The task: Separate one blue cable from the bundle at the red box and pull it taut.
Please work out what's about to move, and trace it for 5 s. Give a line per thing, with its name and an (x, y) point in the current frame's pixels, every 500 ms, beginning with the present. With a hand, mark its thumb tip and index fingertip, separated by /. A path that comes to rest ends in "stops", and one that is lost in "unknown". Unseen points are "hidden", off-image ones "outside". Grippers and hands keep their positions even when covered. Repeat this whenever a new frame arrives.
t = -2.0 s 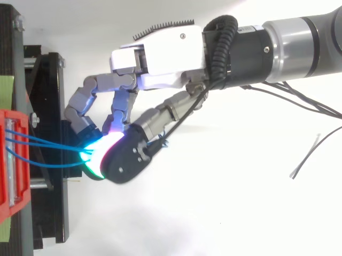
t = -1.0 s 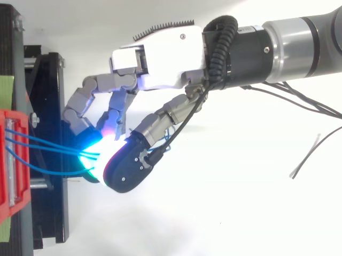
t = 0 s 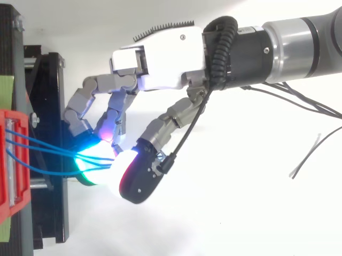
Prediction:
blue cable: (89, 157) (89, 154) (90, 153) (92, 155) (91, 154) (91, 153) (90, 155) (90, 155) (91, 153) (91, 150) (90, 146)
blue cable: (89, 161) (89, 159) (90, 158) (91, 158) (91, 158) (91, 158) (90, 159) (90, 161) (91, 159) (91, 156) (90, 151)
blue cable: (87, 171) (87, 169) (88, 167) (88, 168) (88, 170) (88, 170) (88, 170) (88, 169) (88, 167) (88, 165) (87, 162)
five-fingered robot hand: (119, 193)/(93, 179) (113, 191)/(95, 176) (126, 198)/(98, 175) (115, 189)/(99, 175) (113, 190)/(100, 175) (122, 196)/(101, 175) (130, 200)/(99, 176) (122, 195)/(95, 179) (121, 194)/(94, 179) (126, 197)/(97, 178) (100, 175)/(96, 178)

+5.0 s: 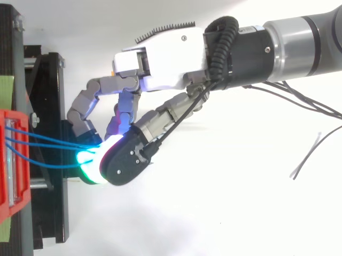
blue cable: (90, 146) (89, 142) (89, 139) (89, 136) (89, 133) (90, 130) (88, 129) (85, 130) (89, 131) stops
blue cable: (90, 151) (89, 149) (89, 147) (88, 147) (88, 148) (88, 149) (85, 160) (81, 174) (83, 173) (85, 185) (86, 189)
blue cable: (87, 162) (86, 161) (86, 161) (86, 163) (87, 167) (87, 170) (86, 174) (83, 179) (87, 179) (79, 195) (79, 200)
five-fingered robot hand: (100, 175)/(96, 178) (99, 169)/(97, 173) (97, 163)/(98, 167) (96, 159)/(99, 165) (96, 154)/(99, 163) (95, 150)/(99, 161) (106, 162)/(99, 161) (120, 178)/(98, 161) (106, 165)/(98, 162) (122, 180)/(97, 163) (104, 161)/(94, 163)

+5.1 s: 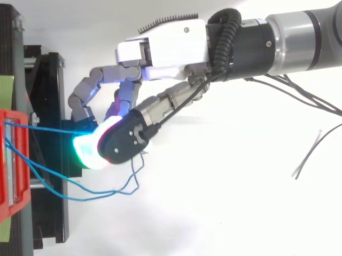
blue cable: (88, 132) (88, 131) (90, 124) (92, 117) (95, 112) (99, 103) (101, 89) (103, 79) (103, 79) (104, 79) (105, 83)
five-fingered robot hand: (98, 156)/(93, 163) (100, 162)/(94, 163) (106, 171)/(97, 165) (112, 175)/(100, 164) (116, 171)/(104, 158) (115, 161)/(103, 148) (105, 136)/(95, 127) (98, 112)/(92, 109) (97, 97)/(94, 104) (96, 83)/(96, 99) (97, 84)/(95, 97)

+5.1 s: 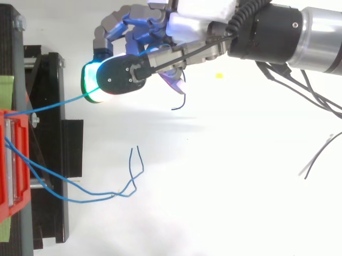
blue cable: (105, 84) (104, 105) (110, 137) (115, 158) (121, 166) (127, 159) (129, 156) stops
blue cable: (87, 193) (87, 193) (87, 193) (86, 196) (84, 202) (83, 206) (81, 211) stops
blue cable: (79, 202) (79, 203) (79, 204) (78, 207) (77, 212) (76, 212) (75, 218) stops
five-fingered robot hand: (97, 85)/(95, 97) (94, 112)/(91, 122) (107, 143)/(103, 149) (125, 160)/(119, 164) (149, 168)/(142, 169) (181, 163)/(173, 162) (186, 159)/(174, 157) (183, 157)/(171, 153) stops

